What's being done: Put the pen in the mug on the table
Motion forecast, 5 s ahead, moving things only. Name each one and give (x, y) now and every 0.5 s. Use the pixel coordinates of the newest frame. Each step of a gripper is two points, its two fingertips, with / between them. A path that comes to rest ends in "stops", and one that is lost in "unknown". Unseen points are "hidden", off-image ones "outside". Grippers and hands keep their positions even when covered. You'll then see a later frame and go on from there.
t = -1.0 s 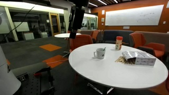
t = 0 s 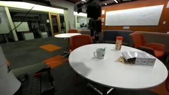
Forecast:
green pen: (102, 52) (102, 52) (102, 52) (102, 52) (102, 52) (101, 52) (101, 50) (98, 44) (85, 49) (83, 58) (85, 61)
gripper: (97, 40)/(93, 36) (101, 44)/(97, 42) (101, 47)/(98, 45) (101, 49)/(99, 48) (102, 51)/(101, 50) (102, 52)/(102, 52) (103, 47)/(103, 47) (99, 42)/(99, 42) (87, 47)/(87, 47) (83, 57)/(83, 57) (89, 61)/(88, 60)

